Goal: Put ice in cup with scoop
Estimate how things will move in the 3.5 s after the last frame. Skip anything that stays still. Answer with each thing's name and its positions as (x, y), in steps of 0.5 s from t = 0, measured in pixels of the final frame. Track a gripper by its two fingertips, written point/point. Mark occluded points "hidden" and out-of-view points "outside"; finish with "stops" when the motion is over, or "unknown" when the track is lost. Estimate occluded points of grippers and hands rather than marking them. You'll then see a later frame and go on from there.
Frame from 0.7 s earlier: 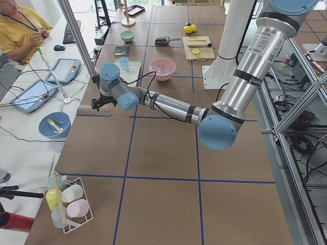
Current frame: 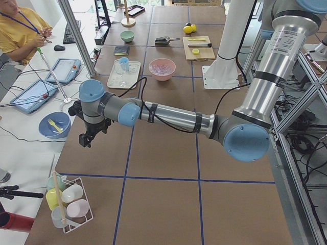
robot's left gripper: (91, 148)/(105, 135) (113, 167)/(123, 151) (128, 181)/(135, 163) (133, 183)/(139, 164) (131, 180)/(137, 162) stops

